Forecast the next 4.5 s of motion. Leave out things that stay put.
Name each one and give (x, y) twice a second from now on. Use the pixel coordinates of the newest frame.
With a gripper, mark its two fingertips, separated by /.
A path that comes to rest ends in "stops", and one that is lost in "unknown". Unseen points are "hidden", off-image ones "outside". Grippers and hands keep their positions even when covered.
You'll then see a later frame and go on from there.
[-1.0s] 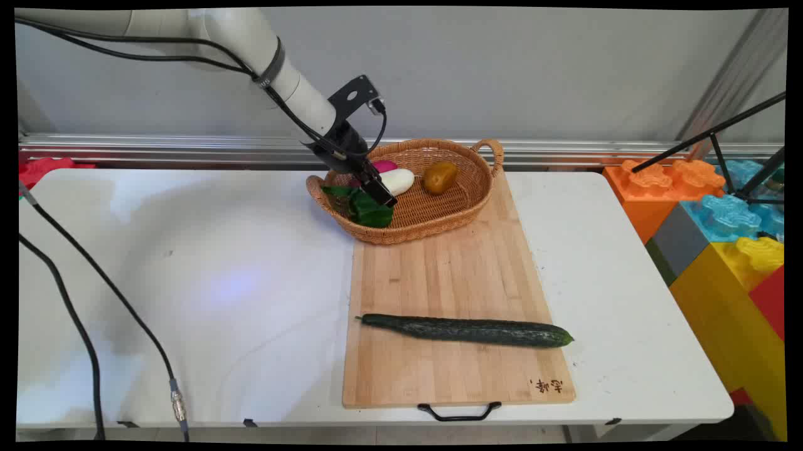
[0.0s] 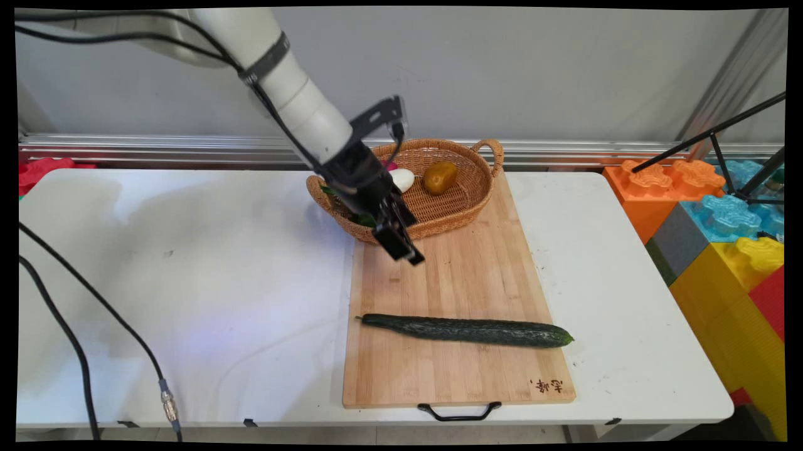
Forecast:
long green cucumber: (467, 331) (467, 331) (467, 331) (467, 331) (475, 317) (485, 300) (490, 234) (484, 180) (471, 175) (460, 187)
black robot gripper: (417, 262)/(413, 222) (437, 308)/(434, 261) (457, 338)/(453, 289) (469, 346)/(467, 304) (478, 330)/(477, 299) (486, 309)/(487, 290) (490, 241)/(495, 227) (485, 186)/(488, 173) (472, 181)/(472, 167) (462, 194)/(460, 178)

